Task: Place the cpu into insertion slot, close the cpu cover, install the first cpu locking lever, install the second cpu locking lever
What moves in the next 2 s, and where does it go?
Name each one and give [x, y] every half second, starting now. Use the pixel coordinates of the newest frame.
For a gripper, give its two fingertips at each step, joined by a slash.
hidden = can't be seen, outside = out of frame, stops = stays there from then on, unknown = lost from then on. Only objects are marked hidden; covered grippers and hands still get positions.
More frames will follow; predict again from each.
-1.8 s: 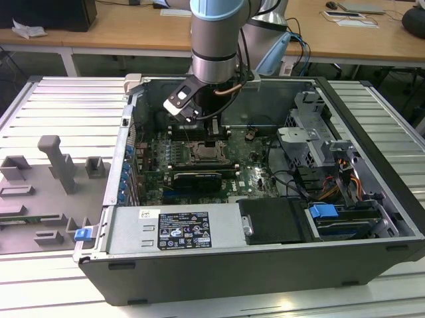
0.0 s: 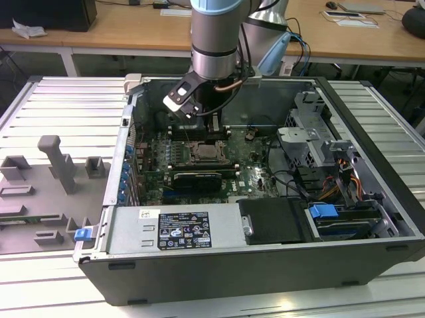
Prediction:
gripper: [210, 144]/[210, 143] [210, 142]/[210, 142] [210, 141]/[210, 140] [211, 138]/[211, 137] [211, 133]/[211, 133]

